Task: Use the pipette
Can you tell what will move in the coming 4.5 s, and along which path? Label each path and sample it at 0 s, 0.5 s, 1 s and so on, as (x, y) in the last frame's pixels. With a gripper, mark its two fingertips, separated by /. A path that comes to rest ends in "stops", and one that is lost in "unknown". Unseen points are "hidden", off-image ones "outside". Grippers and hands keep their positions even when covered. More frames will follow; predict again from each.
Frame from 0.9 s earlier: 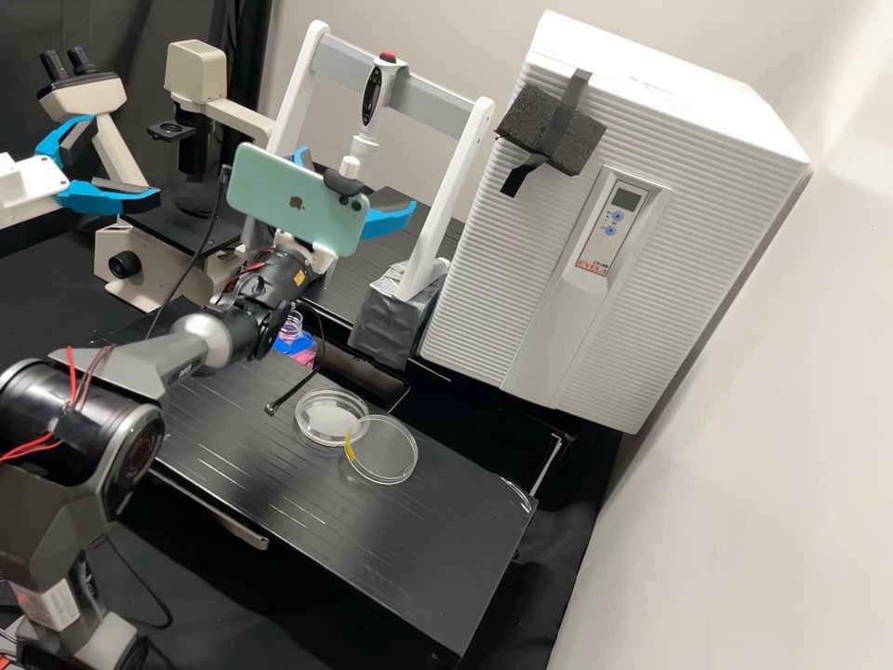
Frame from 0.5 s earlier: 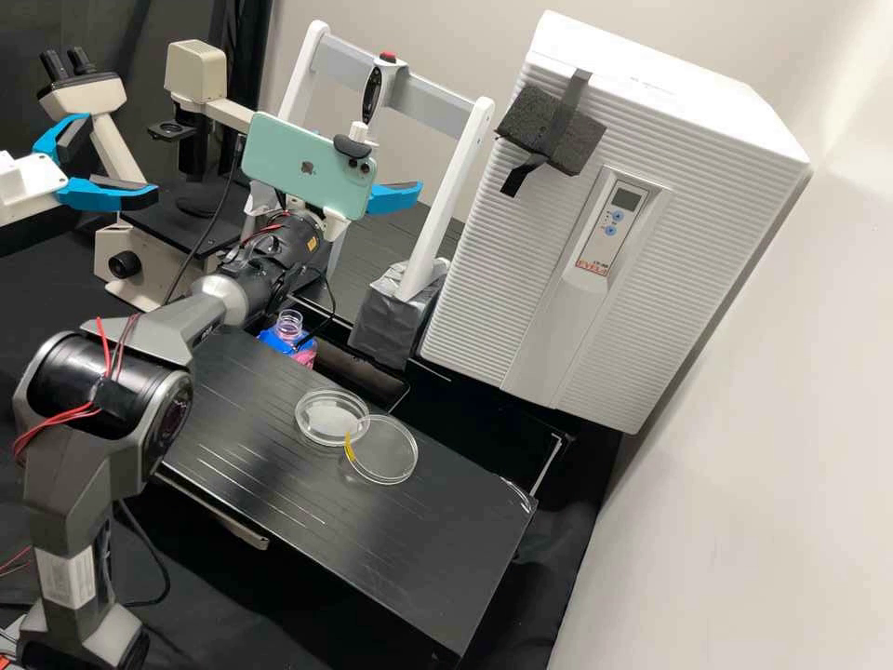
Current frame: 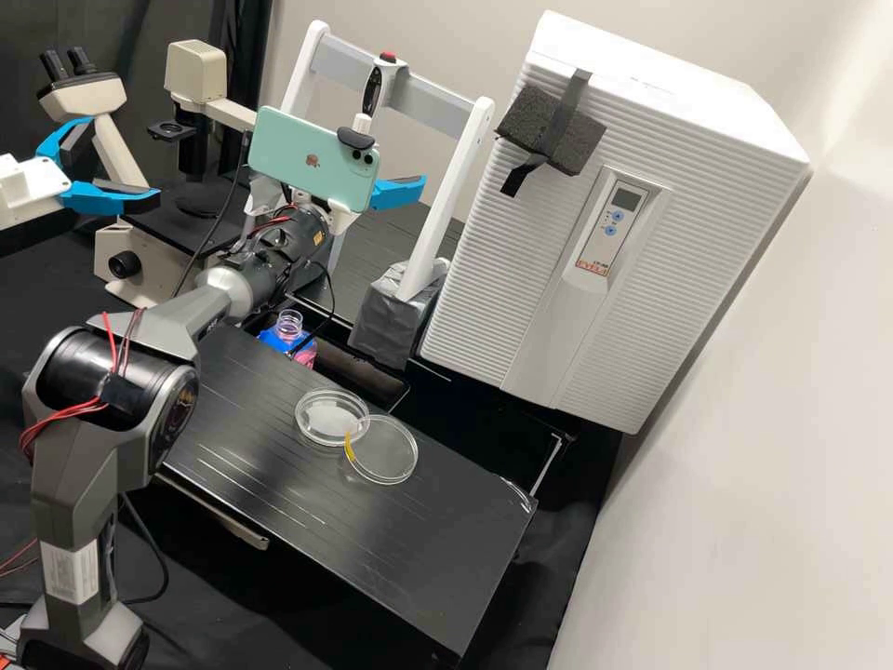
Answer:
white electronic pipette: (360, 158) (360, 158) (360, 158) (360, 158) (360, 158) (360, 158) (356, 160) (348, 167) (339, 174) (333, 179)
robot's left gripper: (139, 197)/(75, 129) (139, 197)/(75, 129) (139, 196)/(75, 129) (139, 196)/(75, 129) (138, 193)/(74, 129) (137, 192)/(74, 129) (137, 192)/(74, 130) (140, 197)/(78, 137) (169, 255)/(119, 192) (176, 299)/(137, 239)
robot's right gripper: (396, 163)/(360, 145) (393, 155)/(356, 138) (393, 151)/(356, 135) (388, 153)/(351, 136) (388, 153)/(351, 137) (385, 153)/(348, 136) (388, 143)/(351, 126) (390, 125)/(351, 107) (367, 167)/(329, 143) (361, 184)/(324, 158)

